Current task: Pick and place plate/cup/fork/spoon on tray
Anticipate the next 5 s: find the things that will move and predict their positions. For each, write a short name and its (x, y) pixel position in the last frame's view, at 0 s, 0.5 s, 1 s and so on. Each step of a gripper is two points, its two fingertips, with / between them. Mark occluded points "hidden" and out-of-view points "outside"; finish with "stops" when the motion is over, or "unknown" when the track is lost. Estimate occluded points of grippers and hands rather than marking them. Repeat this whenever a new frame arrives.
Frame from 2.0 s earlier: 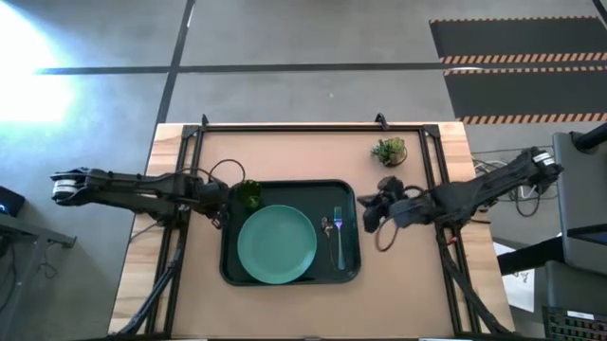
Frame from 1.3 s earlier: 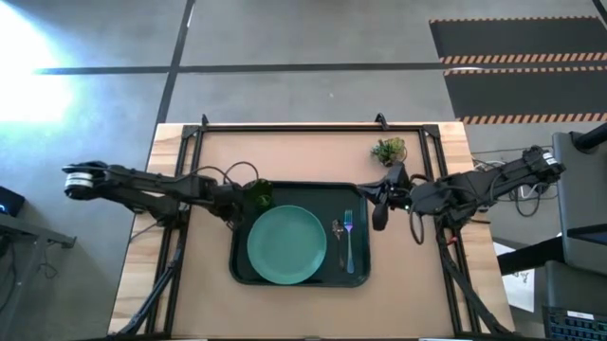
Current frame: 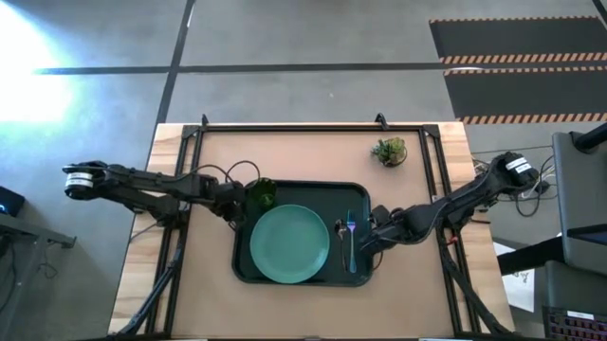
robot's right gripper: (370, 238)/(370, 238) (374, 223)/(374, 223) (376, 238)/(376, 238) (369, 242)/(369, 242) (366, 231)/(366, 231) (363, 217)/(363, 217) (353, 208)/(353, 208) (353, 205)/(353, 205) (354, 195)/(354, 195) (355, 188)/(355, 188) (356, 185)/(356, 185)

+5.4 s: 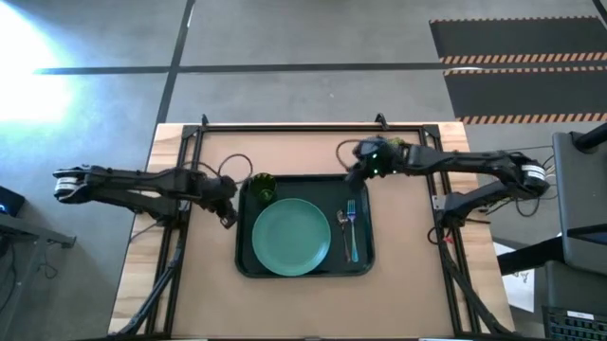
robot's left gripper: (235, 211)/(235, 211) (228, 176)/(228, 176) (200, 171)/(200, 171) (208, 185)/(208, 185) (217, 194)/(217, 194) (225, 196)/(225, 196) (231, 203)/(231, 203) stops
robot's right gripper: (346, 169)/(346, 169) (357, 156)/(357, 156) (389, 175)/(389, 175) (395, 188)/(395, 188) (408, 191)/(408, 191) (408, 197)/(408, 197) (396, 216)/(396, 216) (398, 214)/(398, 214) (400, 220)/(400, 220) (415, 202)/(415, 202) (411, 207)/(411, 207)

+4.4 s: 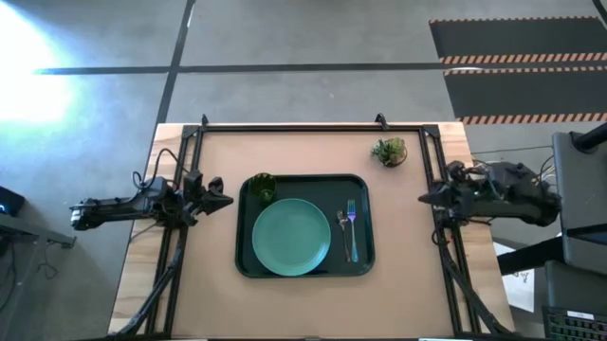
robot's right gripper: (415, 201)/(415, 201) (411, 206)/(411, 206) (403, 207)/(403, 207) (396, 209)/(396, 209) (390, 216)/(390, 216) stops

